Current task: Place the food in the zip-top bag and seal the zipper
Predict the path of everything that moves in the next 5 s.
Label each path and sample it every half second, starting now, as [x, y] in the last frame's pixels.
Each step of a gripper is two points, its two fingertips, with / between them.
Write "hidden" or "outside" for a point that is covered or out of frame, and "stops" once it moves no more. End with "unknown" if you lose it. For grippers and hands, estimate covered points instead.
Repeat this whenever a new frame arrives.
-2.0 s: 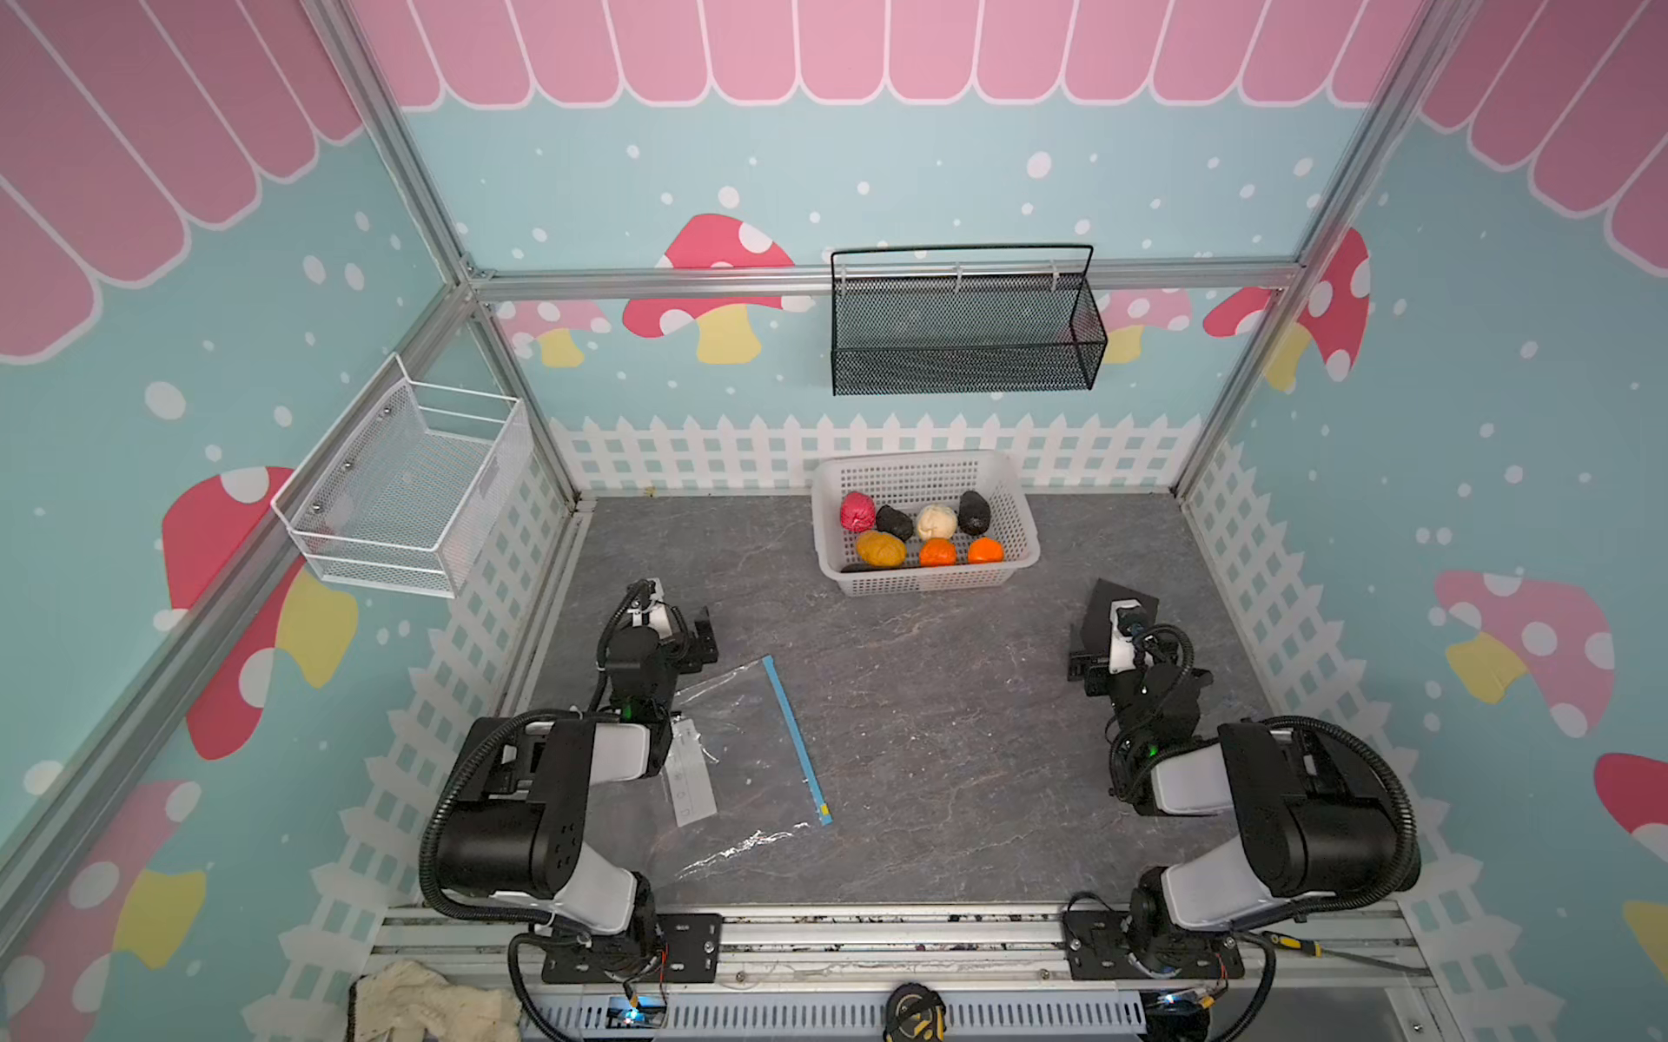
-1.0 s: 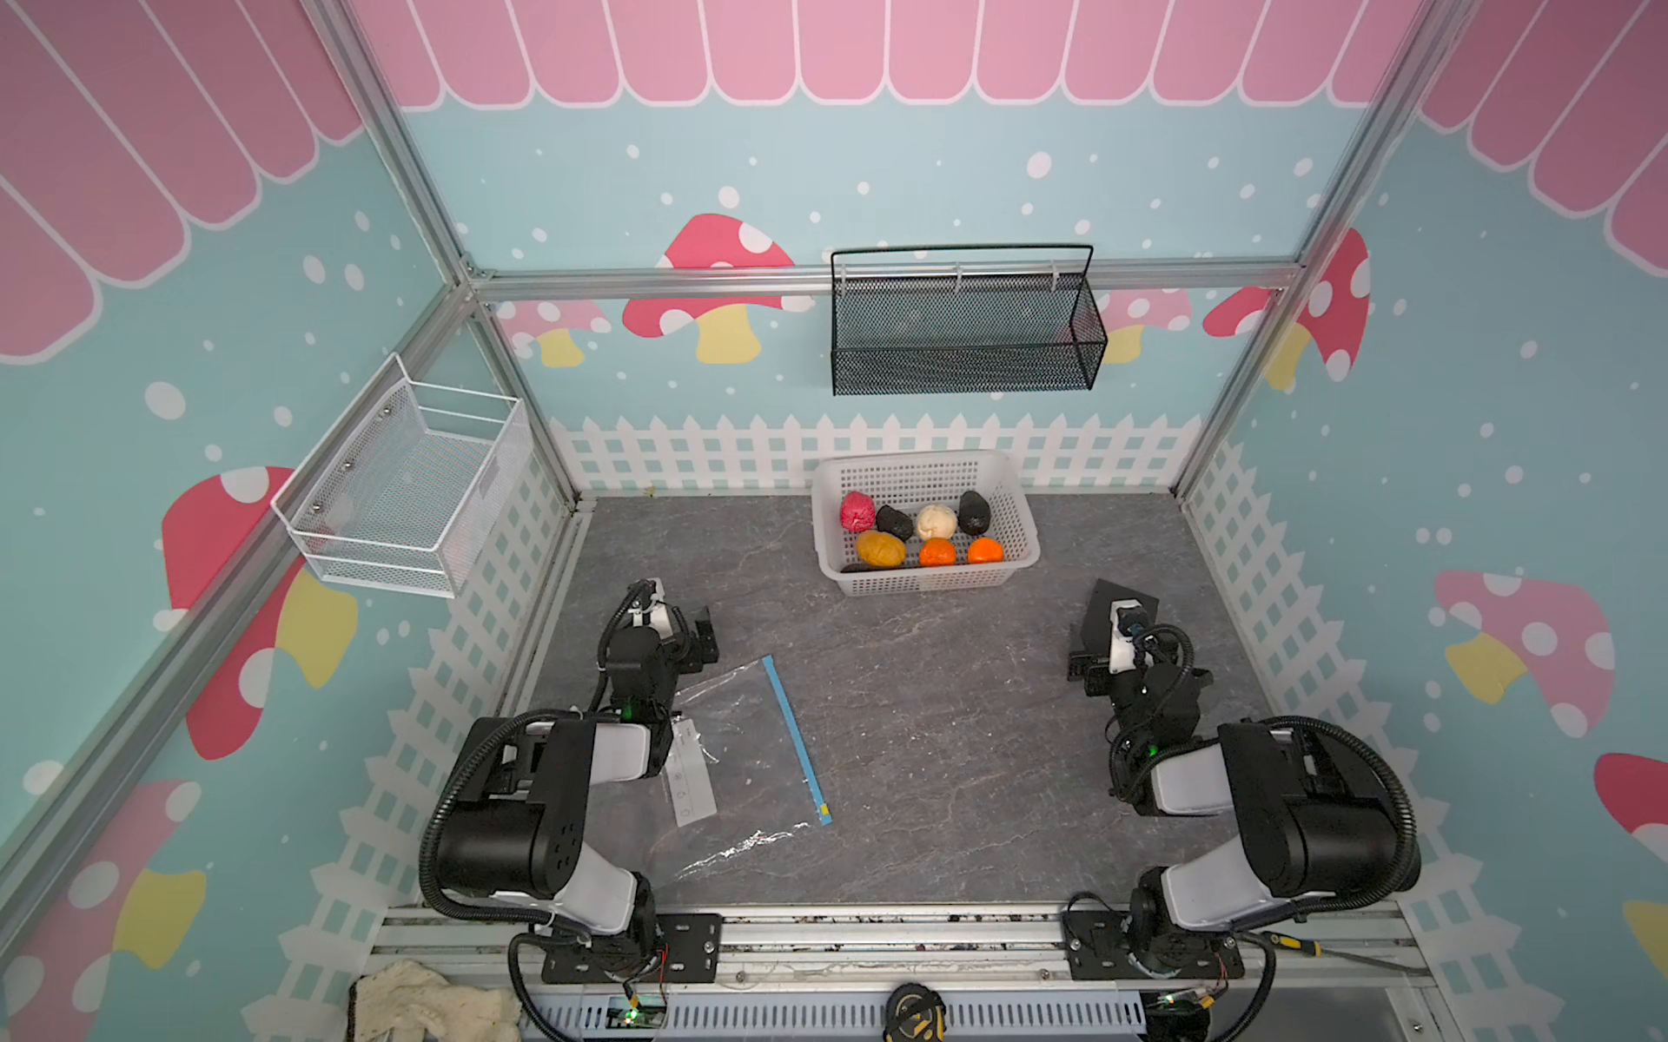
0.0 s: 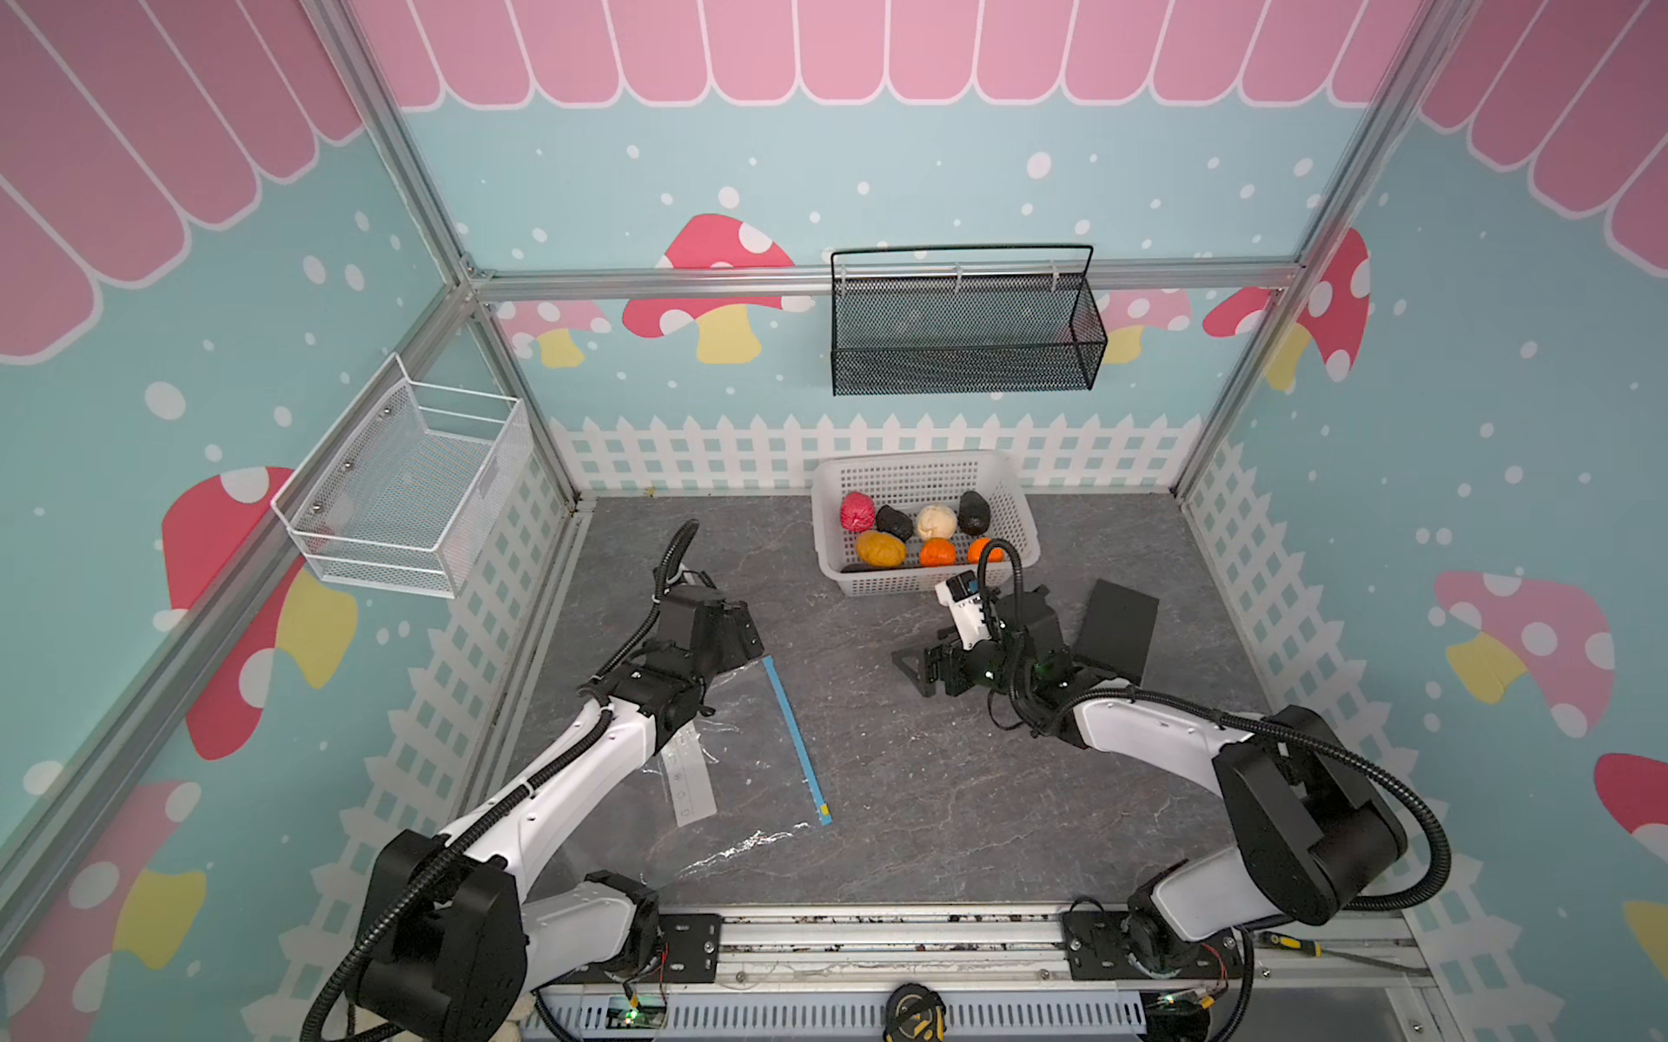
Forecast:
robot's left gripper: [687, 643]/[747, 621] [674, 736]/[725, 701] [684, 751]/[732, 715] [692, 747]/[737, 712] [703, 748]/[747, 714] [705, 747]/[748, 713] [707, 744]/[749, 710] [712, 742]/[754, 709] stops
robot's right gripper: [893, 656]/[936, 637] [819, 703]/[856, 680] [806, 745]/[830, 728] [795, 758]/[808, 749] stops

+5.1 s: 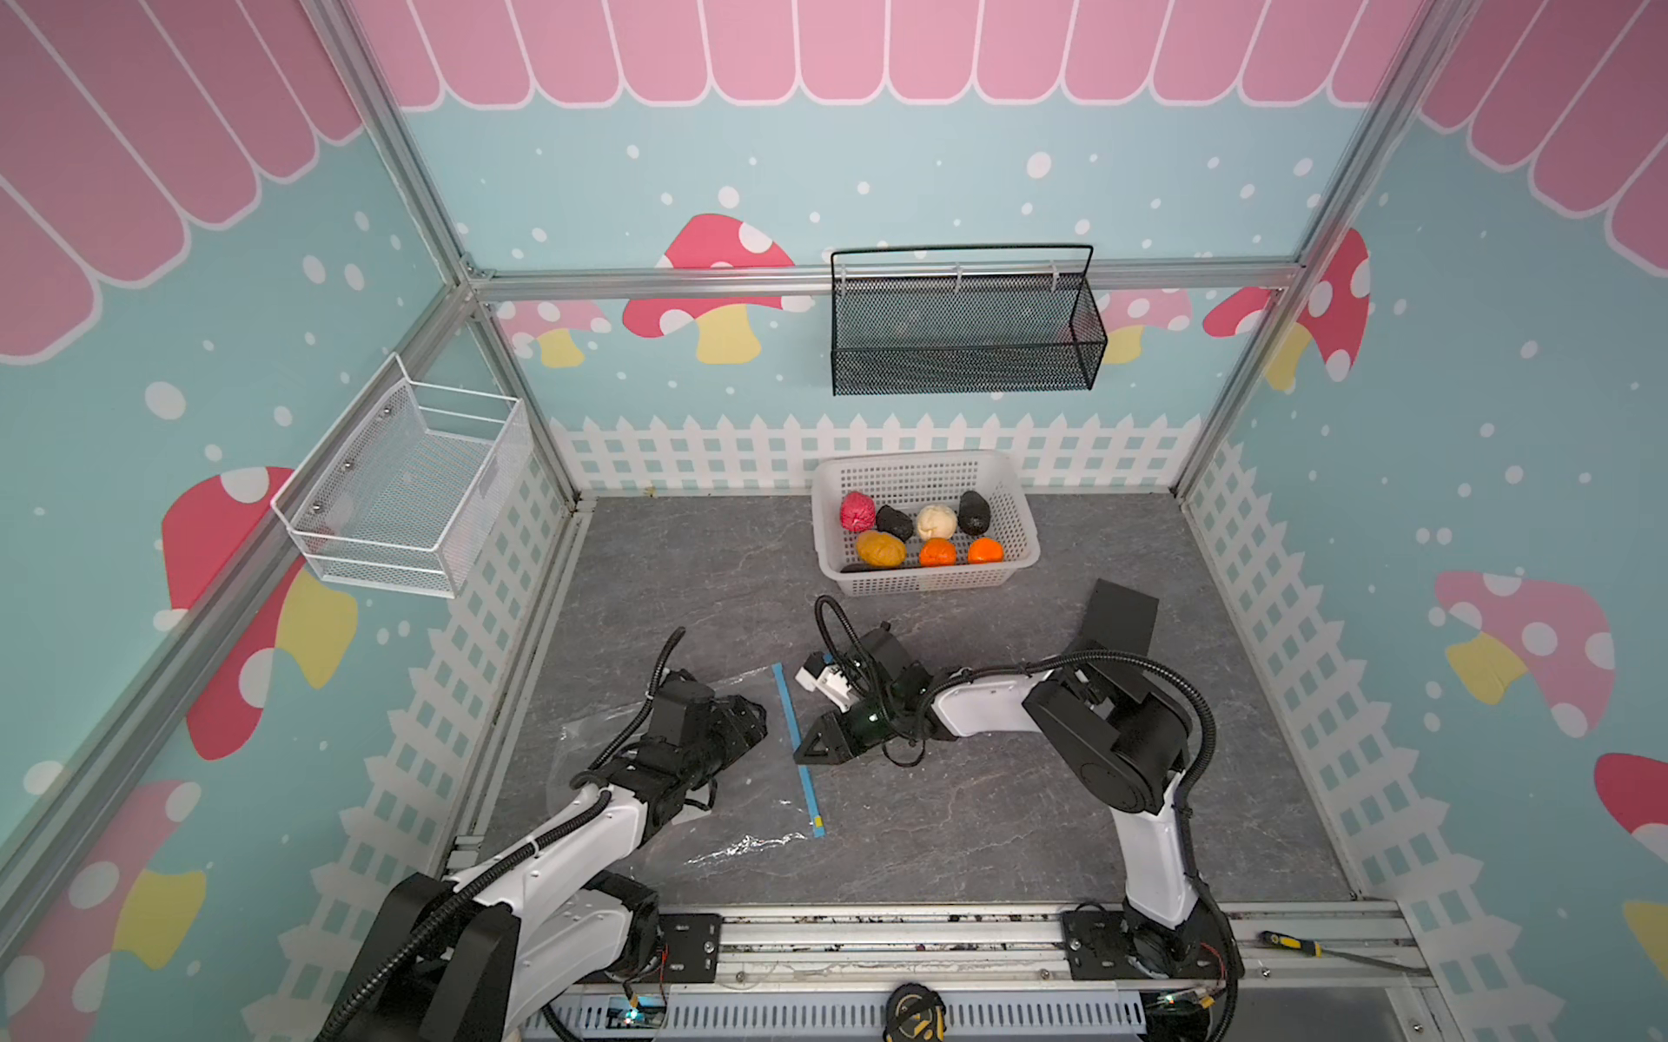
clear zip-top bag with blue zipper: [683, 771] [683, 771] [685, 769] [694, 725] [701, 712] [706, 709] [709, 706] stops
robot's left gripper: [723, 747]/[763, 714] [722, 747]/[763, 714] [722, 748]/[762, 715] [742, 715]/[776, 686] [759, 688]/[790, 674] [781, 686]/[804, 681] [795, 686]/[800, 685] [785, 687]/[785, 687] [783, 674]/[783, 674] [784, 670]/[784, 670] [788, 651]/[788, 651]
robot's right gripper: [796, 759]/[803, 756] [788, 763]/[794, 760] [791, 758]/[792, 758] [785, 719]/[786, 718] [793, 707]/[794, 706] [794, 709]/[794, 708] [793, 708]/[793, 706] [810, 710]/[815, 693] [828, 677]/[844, 668] [910, 537]/[935, 530] [938, 536]/[961, 530]

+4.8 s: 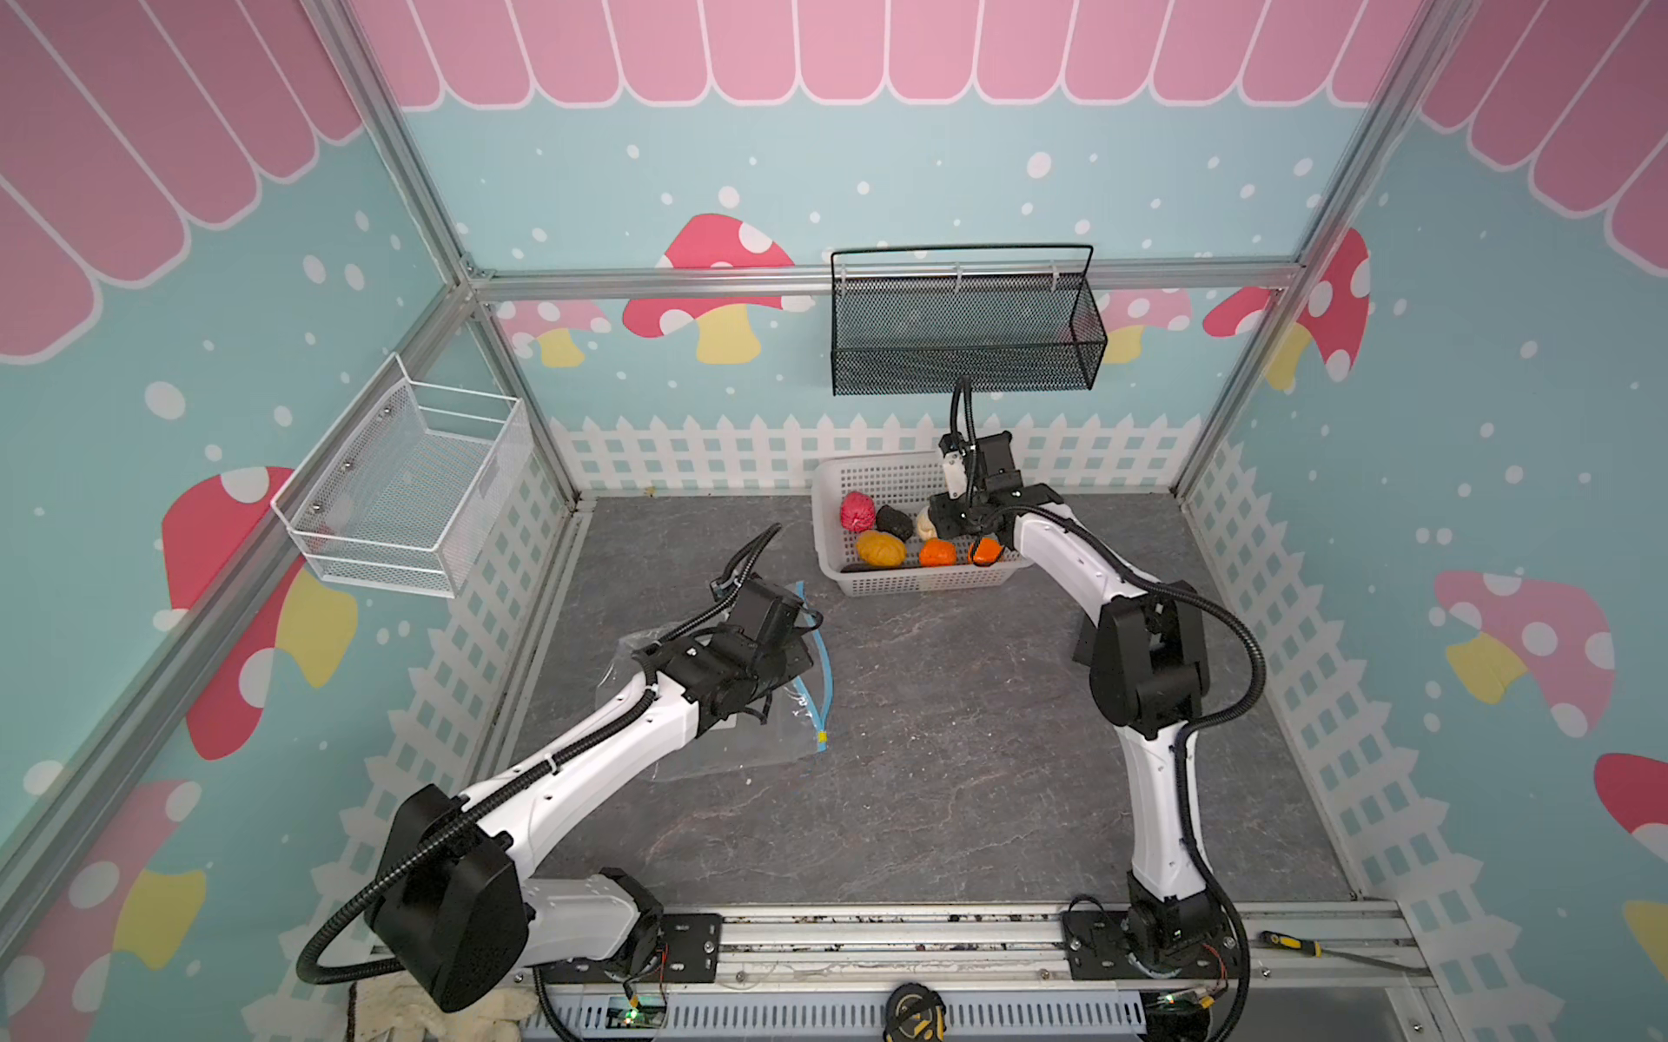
white plastic basket: [925, 521] [925, 521] [929, 540] [934, 553] [936, 557] [934, 576] [933, 583] [933, 584] [937, 594] stops
pink-red toy fruit: [858, 511] [858, 511] [861, 527] [864, 540] [865, 544] [855, 574] [854, 583] [855, 584] [857, 596] stops
dark toy avocado: [894, 524] [894, 524] [899, 540] [903, 553] hidden hidden [899, 586] stops
yellow toy potato: [881, 550] [881, 550] [885, 568] [888, 584] hidden hidden [891, 620] [891, 622] [893, 633] stops
toy orange: [938, 555] [938, 555] [942, 575] [947, 591] [949, 597] [951, 615] [955, 620] hidden hidden [962, 630] [962, 630]
toy orange: [985, 552] [988, 552] [995, 575] [998, 590] [994, 594] hidden [1003, 610] hidden hidden [1009, 620] [1009, 620]
cream round toy food: [936, 521] [936, 521] [941, 540] hidden hidden hidden hidden [941, 581] [945, 591] stops
long dark toy eggplant: [878, 568] [878, 568] [882, 588] [885, 603] [886, 607] [892, 636] [896, 648] [897, 651] [901, 664] stops
robot's right gripper: [931, 515]/[956, 509] [941, 554]/[962, 548] [945, 575]/[966, 567] [955, 595]/[978, 585] [868, 585]/[888, 572] [868, 633]/[888, 621] [895, 614]/[918, 602] [939, 631]/[963, 621] [938, 647]/[963, 637] [929, 590]/[959, 576] [901, 588]/[927, 573]

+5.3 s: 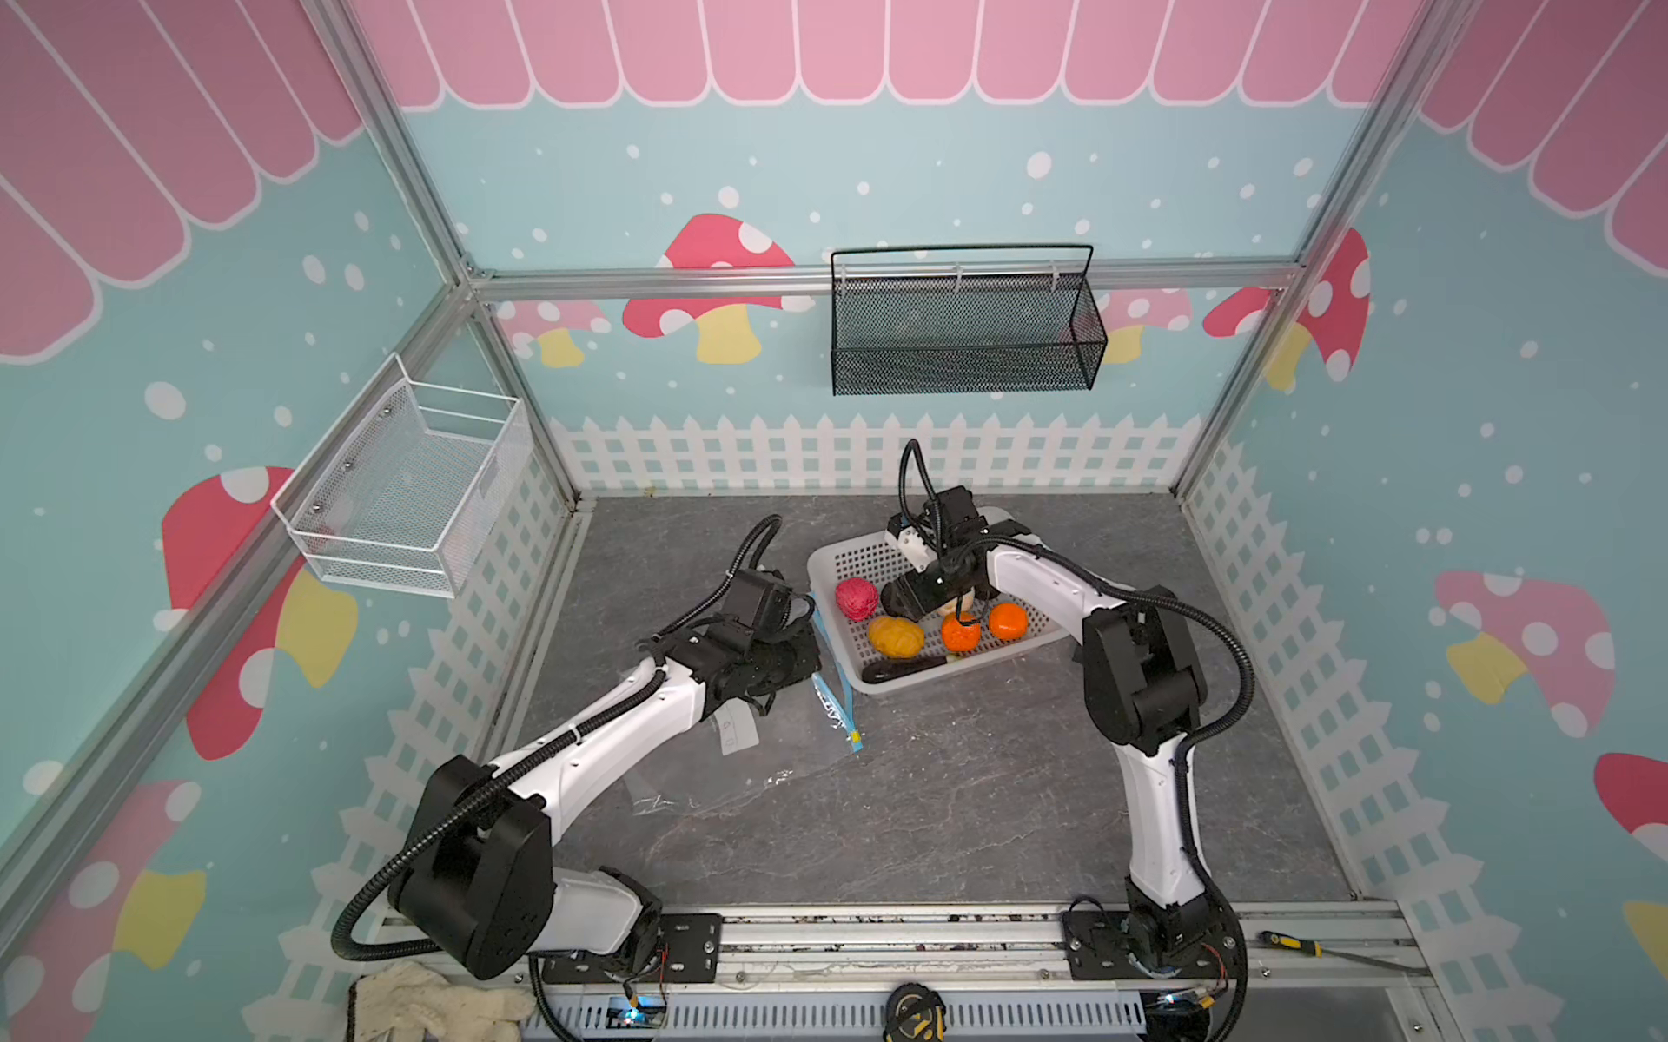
clear zip-top bag with blue zipper: [730, 711] [730, 712] [730, 714] [728, 711] [724, 702] [720, 692] [718, 686] stops
dark toy avocado: [902, 599] [904, 599] [908, 598] [914, 584] [886, 596] [847, 625] [831, 632] [822, 634] stops
robot's left gripper: [815, 657]/[815, 657] [816, 656]/[816, 656] [812, 652]/[812, 652] [810, 648]/[810, 648] [812, 637]/[812, 637] stops
robot's right gripper: [893, 607]/[919, 592] [890, 613]/[919, 597] [894, 608]/[917, 597] [909, 590]/[931, 582] [874, 626]/[892, 616] [840, 642]/[855, 631] [830, 646]/[845, 635] [816, 647]/[831, 636] [795, 642]/[809, 631] [807, 651]/[825, 638] [812, 653]/[832, 639]

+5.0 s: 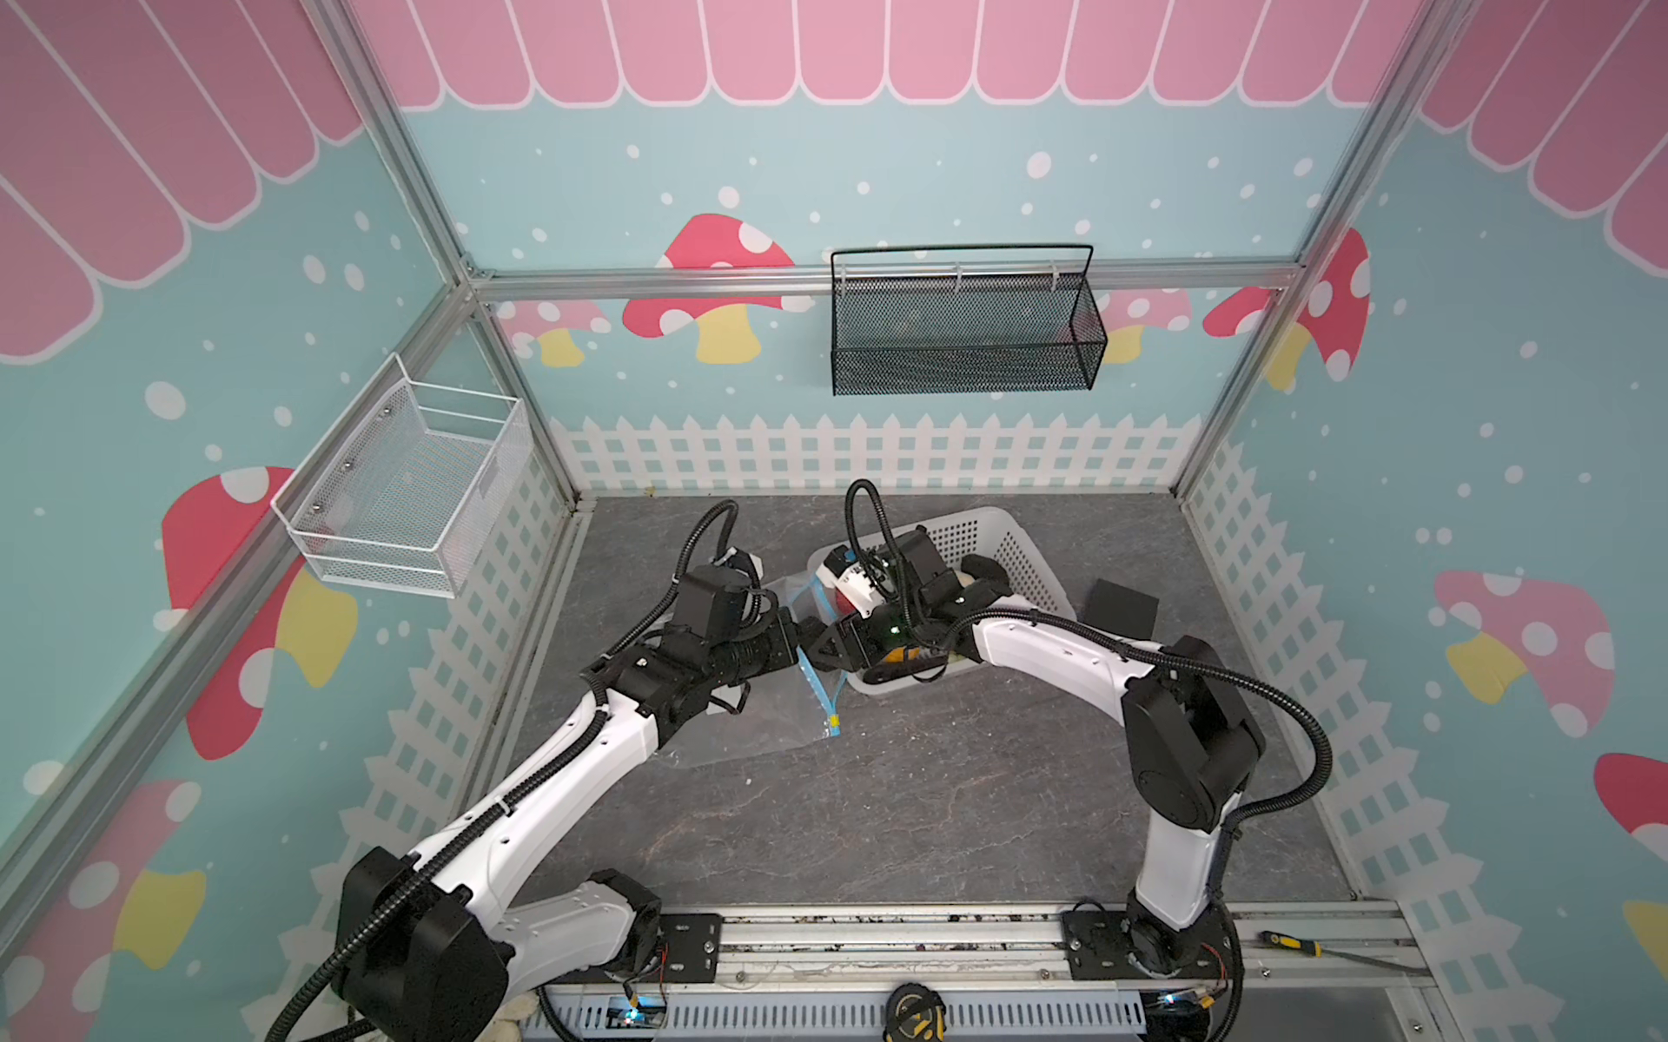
pink-red toy fruit: [858, 599] [858, 599] [858, 599] [858, 599] [858, 599] [859, 596] [864, 596] [874, 602] [884, 607] [852, 623] [848, 634]
dark toy avocado: [810, 641] [764, 684] [732, 722] [732, 722] [732, 722] [732, 722] [732, 722] [732, 723] [732, 724] [743, 719] [744, 718]
robot's right gripper: [812, 653]/[832, 639] [809, 655]/[835, 637] [858, 598]/[885, 581] [864, 594]/[893, 579] [844, 588]/[875, 572] [840, 601]/[872, 585] [844, 598]/[870, 585] [857, 596]/[881, 583] [866, 612]/[886, 596] [838, 625]/[854, 606] [831, 639]/[847, 622]

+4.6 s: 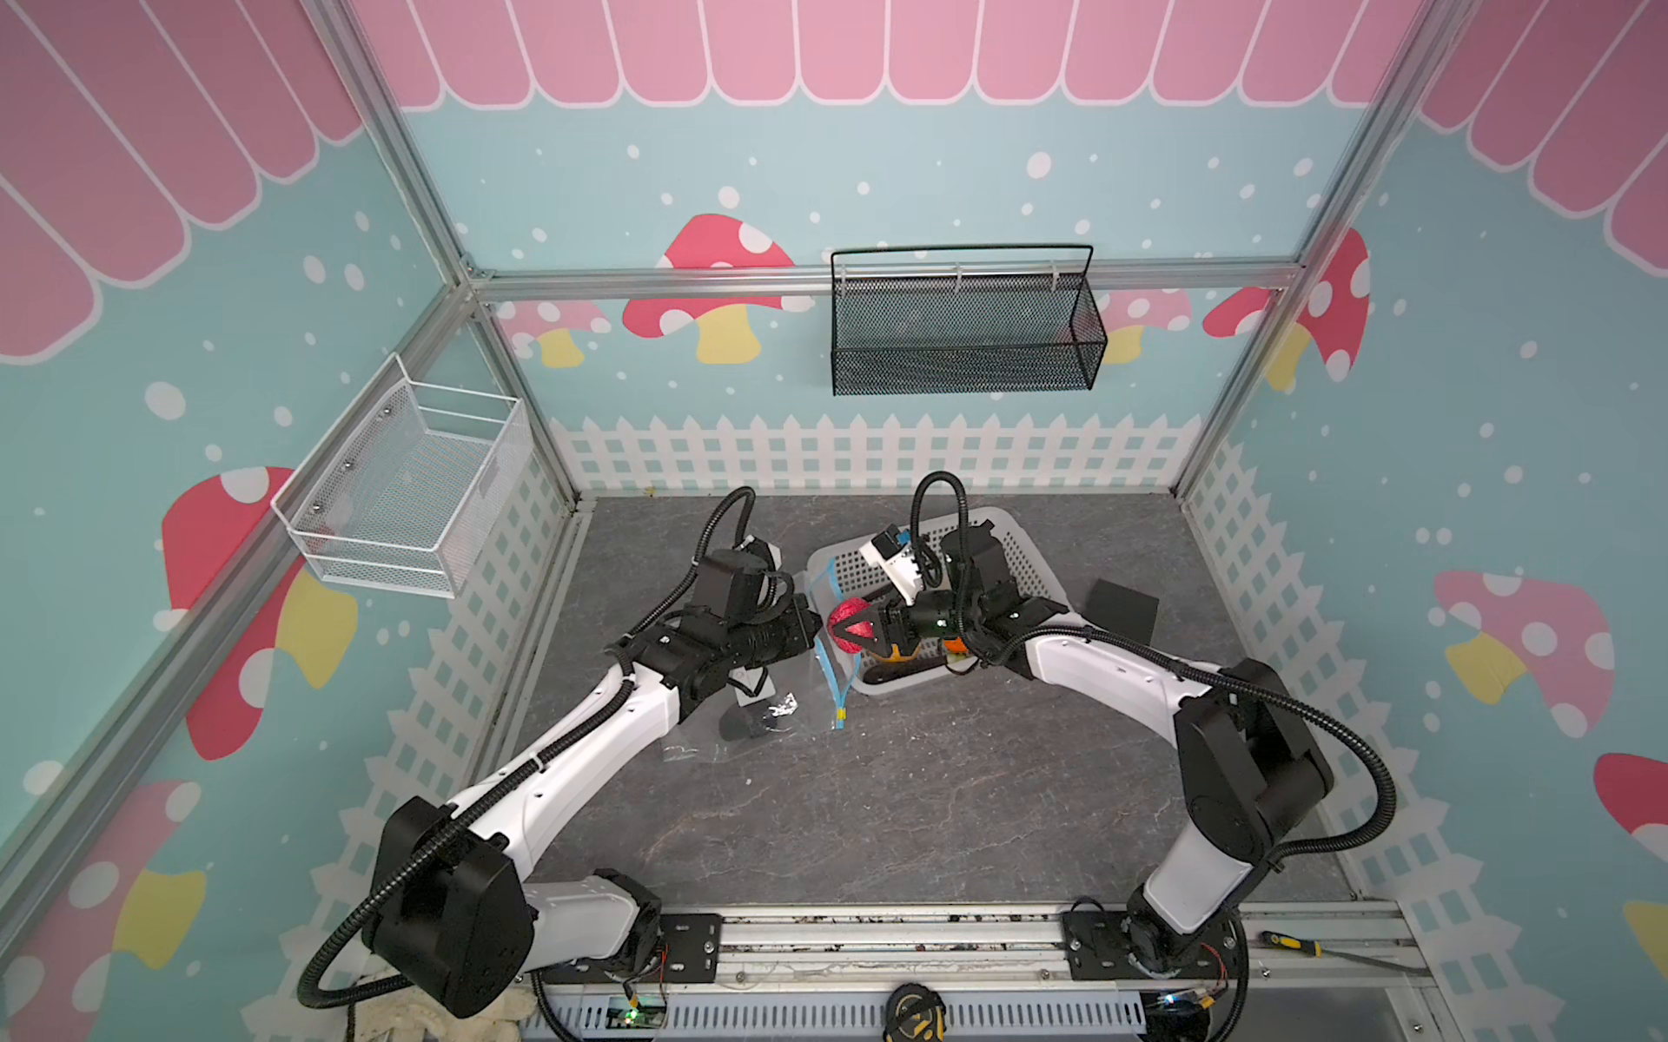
pink-red toy fruit: [850, 625] [848, 637] [844, 641] [837, 643] [804, 661] [761, 677] [730, 677] stops
robot's right gripper: [835, 628]/[851, 610] [832, 644]/[848, 626] [829, 650]/[845, 632] [825, 650]/[845, 629] [824, 649]/[846, 626] [825, 647]/[847, 624] [841, 628]/[866, 612] [894, 599]/[927, 586] [935, 588]/[972, 578] [930, 588]/[970, 577] [922, 589]/[966, 577]

